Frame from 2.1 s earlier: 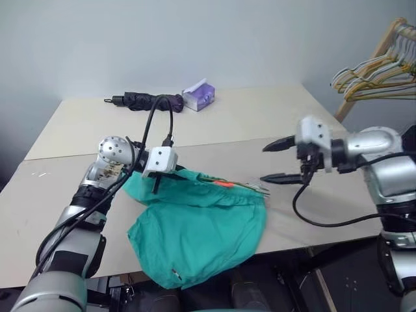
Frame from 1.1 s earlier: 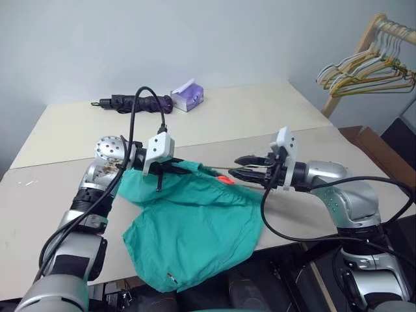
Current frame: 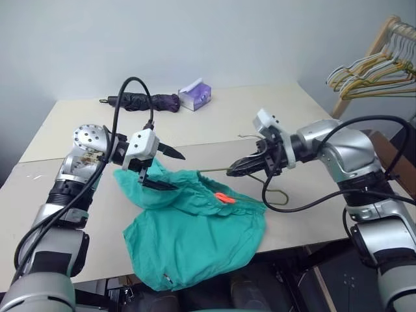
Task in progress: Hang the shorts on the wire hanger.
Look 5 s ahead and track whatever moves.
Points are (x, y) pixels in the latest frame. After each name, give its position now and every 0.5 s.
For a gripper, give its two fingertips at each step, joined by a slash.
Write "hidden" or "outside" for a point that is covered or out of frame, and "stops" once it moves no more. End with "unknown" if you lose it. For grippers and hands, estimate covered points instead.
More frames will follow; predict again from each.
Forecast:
teal shorts: (191, 224) (196, 224) (194, 223) (194, 224) (191, 222) (186, 217) (185, 215) (187, 215) (192, 212) (196, 209) (197, 208)
olive green wire hanger: (233, 180) (235, 183) (233, 183) (234, 180) (231, 171) (216, 151) (213, 143) (212, 141) (210, 152) (209, 157) (208, 156)
left gripper: (186, 159)/(179, 189) (179, 174)/(169, 203) (187, 177)/(180, 198) (187, 184)/(186, 190) (184, 180)/(184, 187) (174, 172)/(174, 177) (172, 165)/(172, 170) (171, 164)/(172, 170) (164, 166)/(165, 171) (158, 166)/(159, 172) (156, 166)/(157, 171)
right gripper: (228, 170)/(226, 174) (228, 174)/(227, 177) (226, 174)/(225, 178) (228, 171)/(226, 175) (240, 154)/(237, 168) (291, 126)/(281, 145) (259, 173)/(249, 189) (242, 195)/(236, 203) (247, 190)/(244, 193) (253, 179)/(251, 182) (253, 179)/(250, 182)

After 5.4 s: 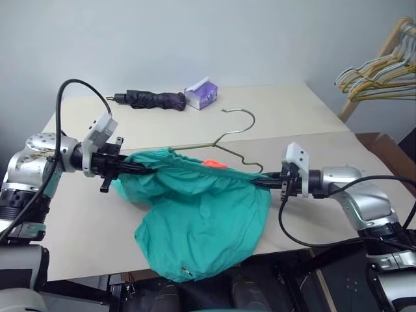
teal shorts: (197, 208) (192, 207) (189, 208) stops
olive green wire hanger: (208, 155) (205, 141) (210, 139) (216, 142) (217, 146) (215, 149) (212, 150) (212, 148) (213, 143) (205, 139) (202, 136)
left gripper: (155, 166)/(155, 171) (154, 158)/(155, 163) (160, 156)/(161, 161) (165, 157)/(165, 162) (167, 160)/(168, 165) (163, 153)/(161, 170) (169, 146)/(157, 175) (175, 154)/(169, 170) (175, 159)/(174, 165) (171, 161)/(170, 167) (167, 160)/(167, 166)
right gripper: (252, 178)/(250, 181) (263, 180)/(259, 187) (282, 130)/(271, 152) (256, 134)/(250, 148) (233, 149)/(232, 153) (231, 153)/(230, 156) (230, 154)/(228, 157) (230, 152)/(228, 155) (231, 145)/(229, 155) (280, 104)/(267, 127) (261, 157)/(249, 172)

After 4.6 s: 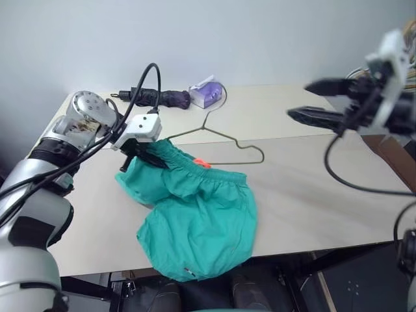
teal shorts: (190, 207) (187, 208) (187, 207) (187, 207) (187, 207) (190, 207) (195, 207) (198, 207) (200, 206) (206, 205) (209, 203)
olive green wire hanger: (202, 139) (202, 135) (204, 133) (204, 133) (203, 134) (199, 136) (190, 144) (189, 155) (194, 163) (205, 156) (211, 152)
left gripper: (169, 162)/(168, 168) (167, 160)/(166, 166) (168, 159)/(168, 165) (168, 160)/(167, 166) (168, 161)/(167, 167) (163, 164)/(163, 170) (154, 169)/(154, 175) (149, 170)/(149, 176) (152, 172)/(152, 177) (167, 171)/(168, 176) (174, 168)/(174, 173)
right gripper: (304, 88)/(287, 112) (250, 175)/(239, 187) (228, 187)/(220, 194) (227, 187)/(221, 193) (225, 188)/(221, 192) (232, 183)/(230, 186) (246, 175)/(243, 178) (253, 172)/(251, 175) (257, 169)/(253, 174) (263, 156)/(255, 170) (255, 157)/(250, 166)

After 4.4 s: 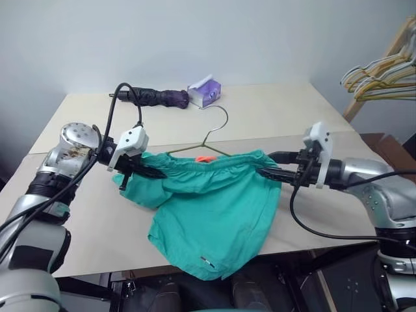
teal shorts: (205, 205) (209, 204) (212, 202) (216, 199) (225, 195) (263, 190) (324, 182) (354, 180) (384, 178) (393, 194) (397, 205)
olive green wire hanger: (203, 157) (210, 153) (216, 150) (220, 144) (242, 136) (309, 134) (387, 133) hidden hidden hidden hidden
left gripper: (166, 172)/(166, 177) (172, 169)/(173, 174) (179, 166)/(179, 171) (181, 163)/(182, 168) (174, 116)/(181, 135) (191, 66)/(206, 93) (215, 44)/(233, 71) (214, 45)/(233, 73) (213, 45)/(233, 75) (202, 50)/(223, 81) (194, 51)/(216, 82)
right gripper: (265, 156)/(255, 170) (257, 157)/(251, 167) (249, 158)/(247, 163) (252, 159)/(250, 163) (269, 164)/(266, 167) (316, 173)/(313, 176) (370, 173)/(367, 175) outside outside outside outside

